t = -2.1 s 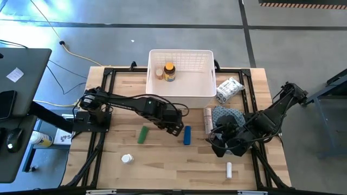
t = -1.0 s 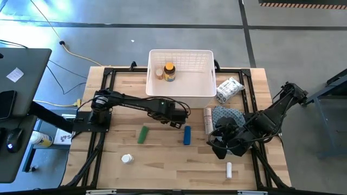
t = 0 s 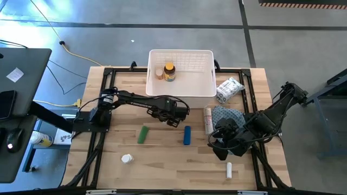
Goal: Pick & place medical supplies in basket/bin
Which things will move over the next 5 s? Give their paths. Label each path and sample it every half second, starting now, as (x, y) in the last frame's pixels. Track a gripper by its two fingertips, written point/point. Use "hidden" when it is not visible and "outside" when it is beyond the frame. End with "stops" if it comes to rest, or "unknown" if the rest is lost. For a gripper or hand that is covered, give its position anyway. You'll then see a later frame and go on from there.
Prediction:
small white bottle: hidden hidden hidden hidden hidden hidden hidden hidden hidden (174, 112) (172, 96)
robot's left gripper: (158, 116)/(167, 120) (160, 116)/(169, 121) (161, 118)/(167, 121) (162, 121)/(167, 124) (169, 124)/(173, 128) (171, 122)/(175, 127) (172, 121)/(175, 126) (171, 121)/(174, 126) (170, 126)/(172, 131) (166, 116)/(168, 121) (167, 81)/(170, 85)
robot's right gripper: (209, 145)/(213, 137) (209, 145)/(213, 137) (208, 144)/(213, 136) (208, 142)/(212, 134) (207, 141)/(212, 133) (207, 141)/(212, 134) (207, 138)/(211, 130) (207, 138)/(212, 130) (204, 140)/(208, 133) (202, 130)/(205, 125) (205, 118)/(207, 114)

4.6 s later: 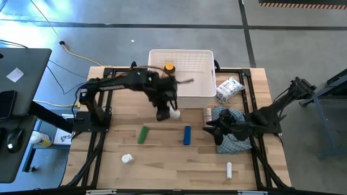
small white bottle: (174, 112) (172, 93) (170, 77) (170, 78) (170, 78) hidden hidden hidden (176, 83) stops
robot's left gripper: (167, 109)/(168, 114) (166, 78)/(169, 82) (157, 78)/(160, 83) (157, 77)/(159, 81) (158, 74)/(160, 79) (161, 71)/(163, 76) (163, 81)/(163, 81) (167, 71)/(168, 74) (157, 58)/(157, 58) (146, 49)/(147, 51) (141, 48)/(141, 49)
robot's right gripper: (203, 128)/(205, 123) (204, 115)/(206, 111) (201, 96)/(203, 92) (212, 68)/(216, 64) (210, 69)/(214, 65) (209, 72)/(212, 67) (209, 73)/(212, 69) (194, 71)/(197, 68) (181, 69)/(185, 66) (178, 74)/(185, 71) (177, 77)/(185, 73)

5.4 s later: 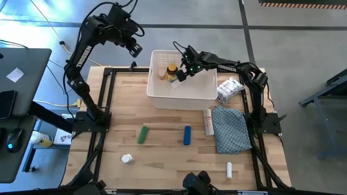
robot's left gripper: (135, 43)/(136, 44) (132, 46)/(133, 47) (130, 46)/(131, 47) stops
robot's right gripper: (178, 77)/(186, 73) (177, 79)/(185, 75) (174, 81)/(182, 78) (173, 85)/(180, 82) (168, 92)/(174, 89) (171, 91)/(174, 83) (170, 96)/(172, 87) (171, 94)/(173, 86) (173, 89)/(176, 81) (170, 96)/(171, 89) (175, 80)/(178, 73)

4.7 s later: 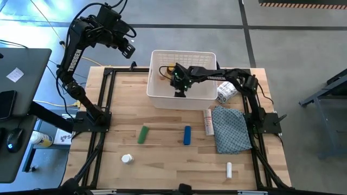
robot's left gripper: (128, 44)/(129, 45) (128, 44)/(130, 45) (138, 53)/(139, 54) (149, 75)/(150, 76) (151, 97)/(152, 98) (149, 108)/(150, 110) (149, 109)/(150, 111) (149, 108)/(150, 110) (150, 106)/(150, 108) (149, 107)/(150, 108) (150, 103)/(151, 104)
robot's right gripper: (174, 96)/(176, 89) (179, 72)/(184, 66) (198, 79)/(203, 73) (195, 116)/(200, 110) (192, 107)/(199, 103) (192, 107)/(198, 103) (198, 116)/(205, 113) (205, 122)/(214, 120) (203, 127)/(212, 124) (205, 130)/(212, 127) (204, 130)/(208, 127)

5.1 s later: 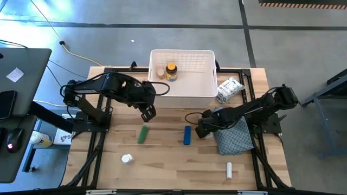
white tube with printed label: (208, 124) (196, 125) (190, 83) (190, 63) (191, 66) (190, 72) (190, 75) (190, 77) (189, 78) (187, 81) (186, 81)
robot's left gripper: (150, 103)/(151, 105) (150, 105)/(150, 106) (141, 87)/(142, 88) (137, 76)/(137, 78) (138, 65)/(139, 67) (144, 62)/(146, 63) (146, 54)/(147, 55) (144, 55)/(145, 57) (141, 55)/(142, 56) (138, 57)/(139, 58) (138, 56)/(138, 57)
robot's right gripper: (203, 130)/(207, 128) (193, 129)/(196, 127) (183, 90)/(187, 88) (186, 64)/(191, 63) (191, 72)/(196, 70) (189, 78)/(193, 76) (190, 79)/(194, 77) (190, 79)/(195, 78) (186, 81)/(191, 81) (185, 82)/(190, 82) (183, 82)/(188, 82)

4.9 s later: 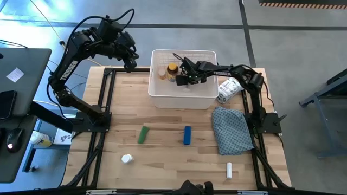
robot's left gripper: (138, 56)/(139, 57) (138, 56)/(139, 57) (138, 56)/(139, 57) (138, 57)/(139, 58) (138, 57)/(139, 58) (141, 61)/(142, 62) (132, 68)/(133, 69) (130, 87)/(131, 87) (129, 103)/(133, 105) (127, 117)/(136, 121) (128, 126)/(138, 131)
robot's right gripper: (184, 82)/(188, 82) (183, 82)/(187, 82) (182, 83)/(186, 82) (179, 83)/(186, 82) (179, 73)/(186, 72) (183, 68)/(191, 68) (182, 89)/(189, 85) (201, 107)/(206, 100) (207, 117)/(212, 108) (210, 119)/(215, 110) (208, 121)/(214, 114)

